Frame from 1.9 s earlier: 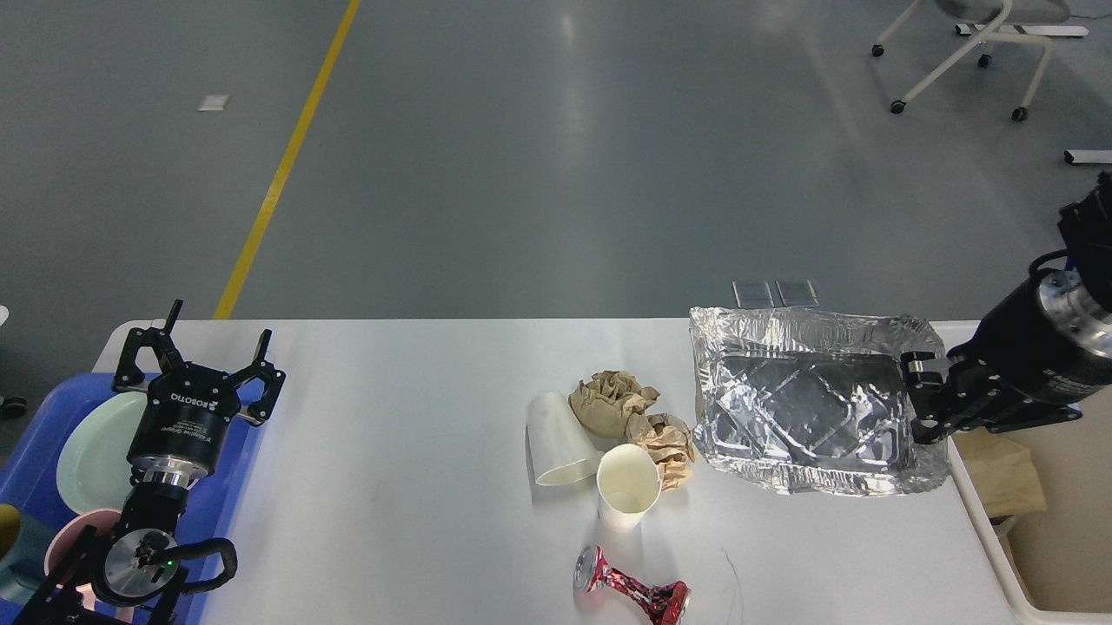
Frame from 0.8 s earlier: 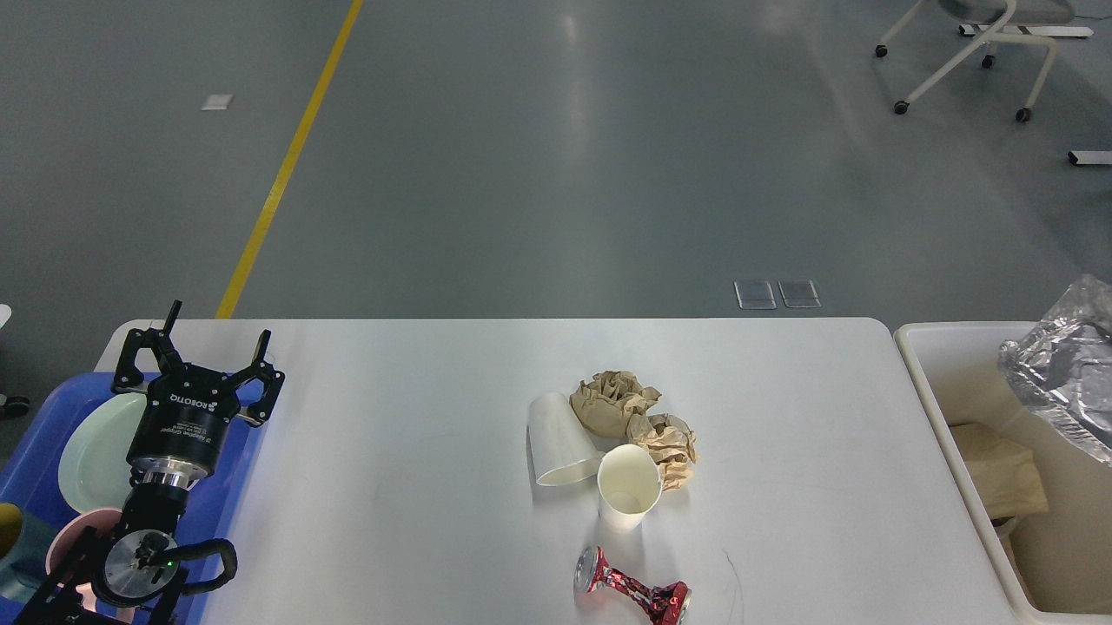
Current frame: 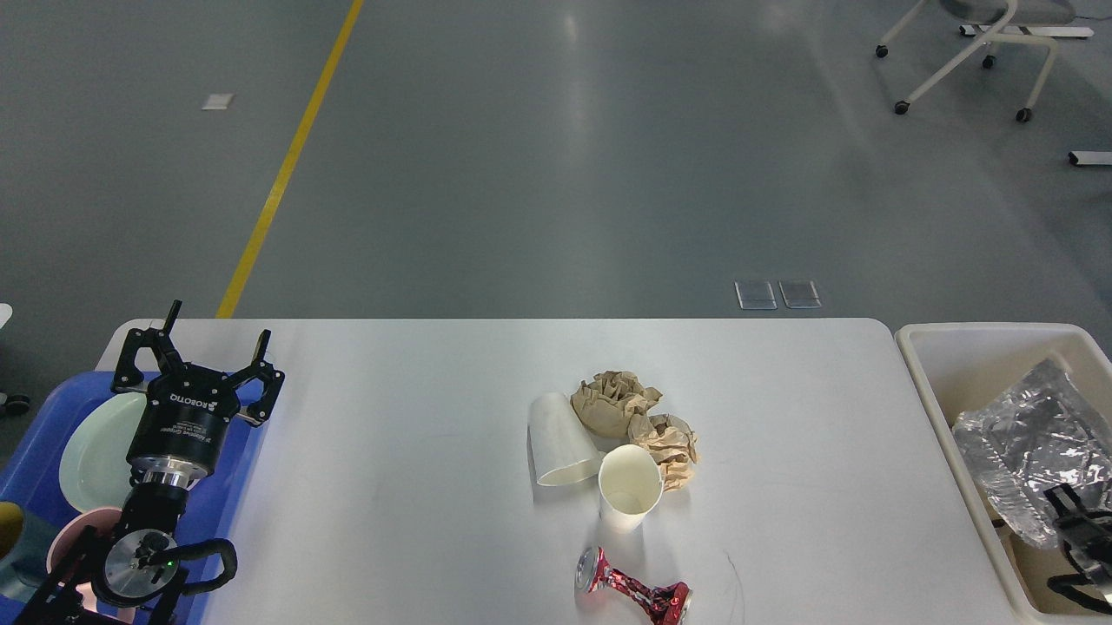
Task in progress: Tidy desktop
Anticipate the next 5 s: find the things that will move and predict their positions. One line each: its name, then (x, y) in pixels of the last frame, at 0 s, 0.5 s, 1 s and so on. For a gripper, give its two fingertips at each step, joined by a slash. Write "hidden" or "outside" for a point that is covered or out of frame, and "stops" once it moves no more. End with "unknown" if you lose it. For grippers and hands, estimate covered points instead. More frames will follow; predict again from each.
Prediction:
aluminium foil tray: (1039, 455) (1036, 472) (1018, 544) stops
robot's right gripper: (1081, 535)/(1081, 535) (1058, 515)/(1110, 582) (1072, 511)/outside (1046, 411)/outside (970, 321)/(1062, 328) (860, 279)/(966, 274) (793, 355)/(906, 345) (784, 352)/(897, 346) (723, 355)/(817, 352) (678, 409)/(751, 411) (639, 436)/(706, 445)

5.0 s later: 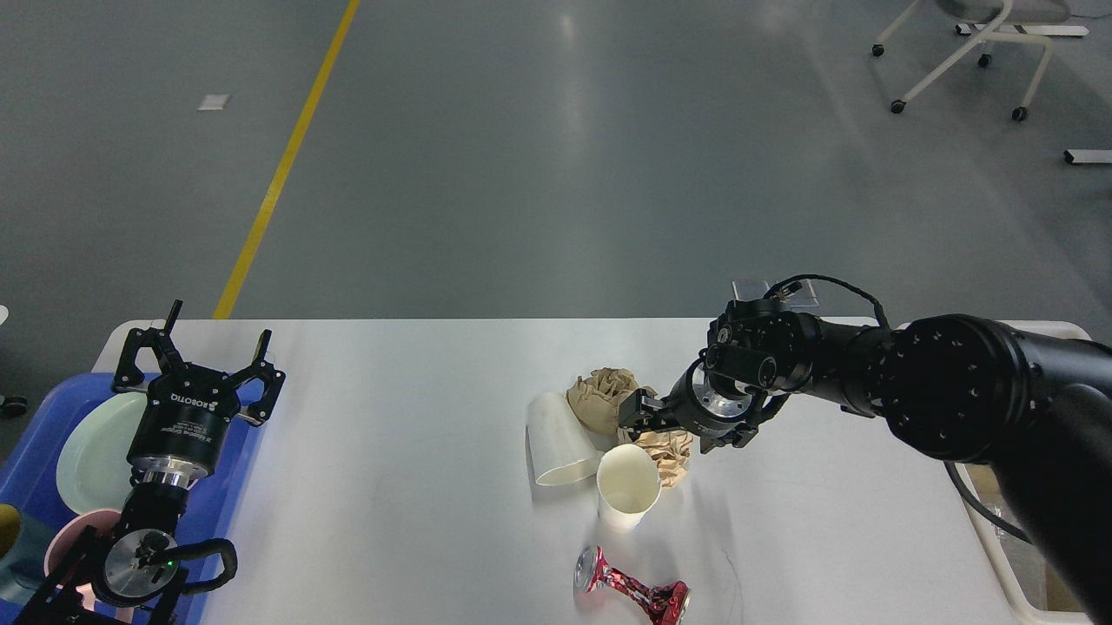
crumpled brown paper ball: (662, 451) (657, 455) (657, 457) (665, 452) (708, 420) (792, 364) (830, 387) (922, 346) (1066, 367) (1077, 469) (1070, 486)
robot's right gripper: (636, 437)/(702, 446) (626, 442)/(687, 453) (656, 452)/(659, 453) (669, 450)/(669, 450) (727, 419)/(727, 419) (813, 351)/(813, 351) (848, 380)/(848, 380) (956, 338)/(956, 338) (1097, 376)/(1097, 376) (1095, 483)/(1095, 483) (1057, 474)/outside

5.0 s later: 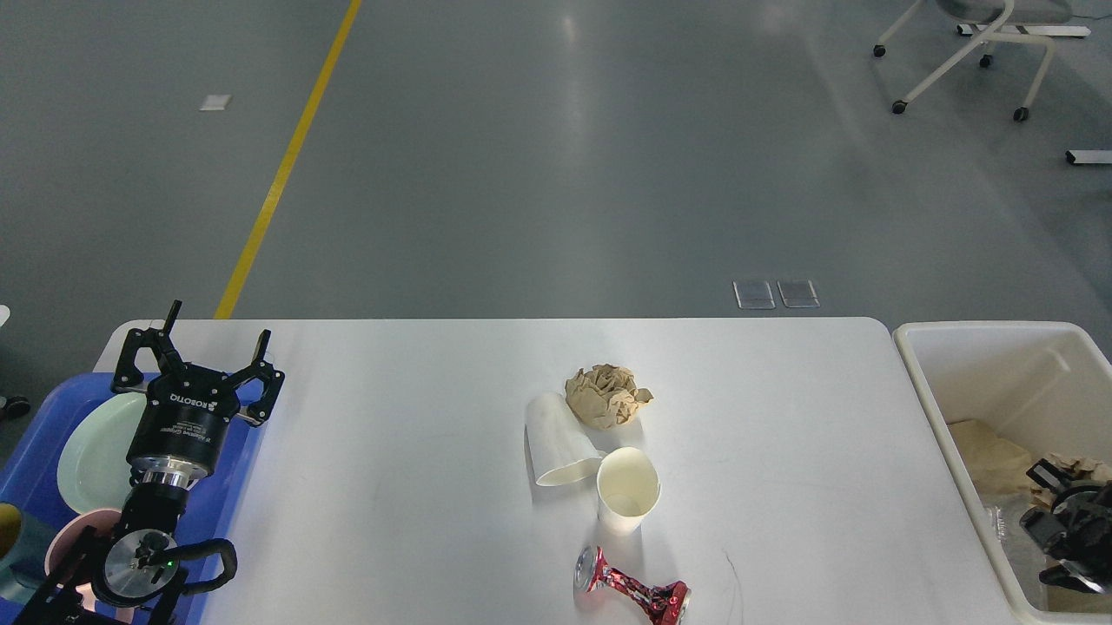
robot's right gripper: (1057, 474)/outside (1065, 438)/outside (1002, 324)/(1097, 334) (888, 280)/(998, 275) (847, 358)/(961, 357) (831, 332)/(943, 330) (651, 334)/(729, 336) (581, 370)/(646, 384) (588, 387)/(649, 406) (593, 388)/(650, 413) (604, 397)/(616, 404)

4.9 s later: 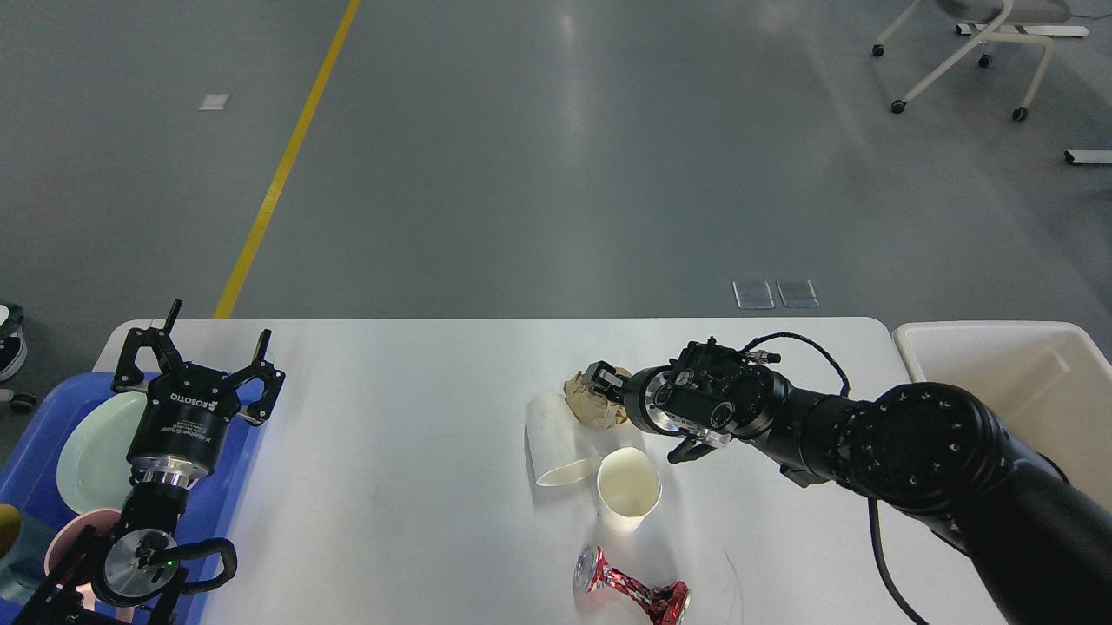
crumpled brown paper ball: (598, 399) (599, 394) (628, 379) (744, 371) (831, 377) (1036, 418) (1079, 482) (1054, 513) hidden hidden hidden
robot's right gripper: (600, 393)/(625, 408) (609, 393)/(609, 393) (639, 376)/(639, 376) (760, 355)/(760, 355) (853, 366)/(853, 366) (1094, 398)/(1094, 398) (1101, 490)/(1101, 490) (1056, 528)/(1056, 528) (1036, 496)/(1110, 545) (1035, 467)/outside (1027, 394)/outside

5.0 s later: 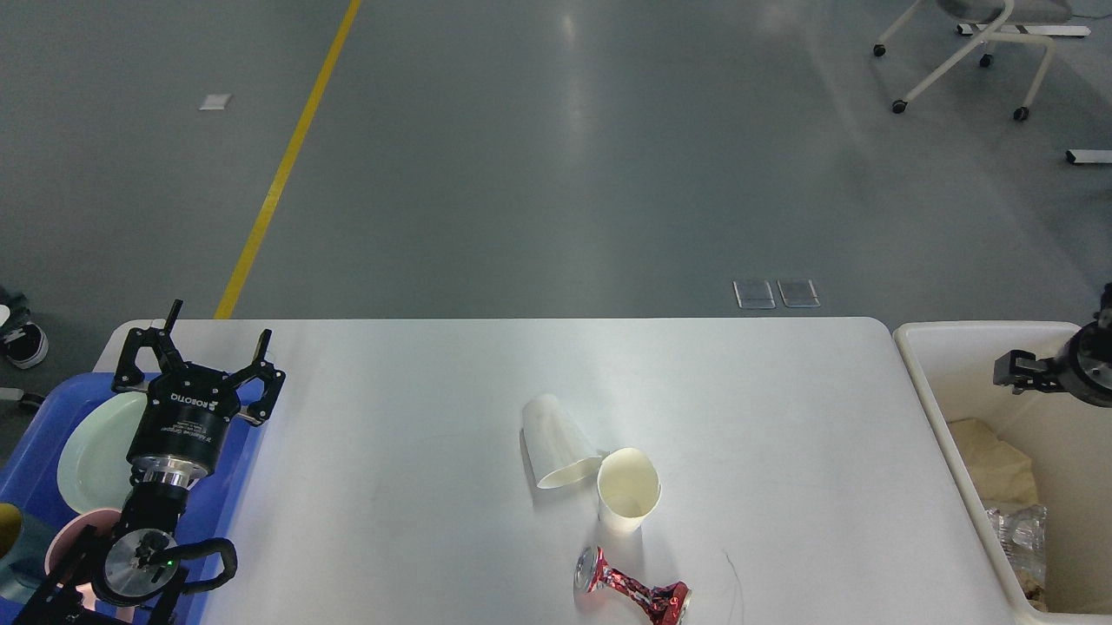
white paper cup: (627, 490) (627, 490) (627, 490) (627, 490) (627, 490) (627, 491) (627, 492) (627, 493) (656, 460) (701, 421) (773, 403)
robot's right gripper: (1027, 391)/outside (952, 313)/(1065, 305) (887, 333)/(1005, 326) (869, 326)/(985, 315) (728, 382)/(825, 368) (658, 471)/(737, 468) (629, 496)/(679, 505) (652, 512)/(652, 512) (655, 501)/(655, 501) (730, 428)/(730, 428) (749, 431)/(749, 431)

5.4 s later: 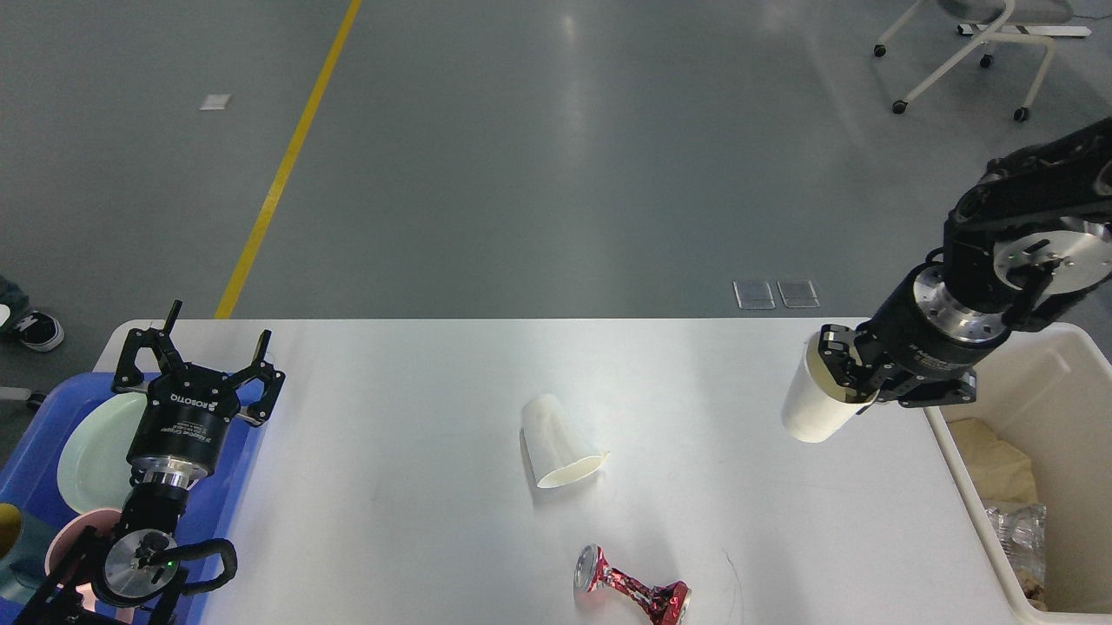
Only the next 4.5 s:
white paper cup: (825, 389) (1020, 414) (1070, 477) (1063, 512) (1035, 536) (1021, 548) stops
robot's right gripper: (859, 403)/(859, 403) (1086, 430)/(1086, 430) (1101, 507)/(1101, 507) (1087, 540)/(1087, 540) (1053, 506)/outside (1046, 489)/outside (1019, 404)/(1106, 431) (897, 304)/(998, 305) (827, 324)/(939, 318) (831, 314)/(944, 308)

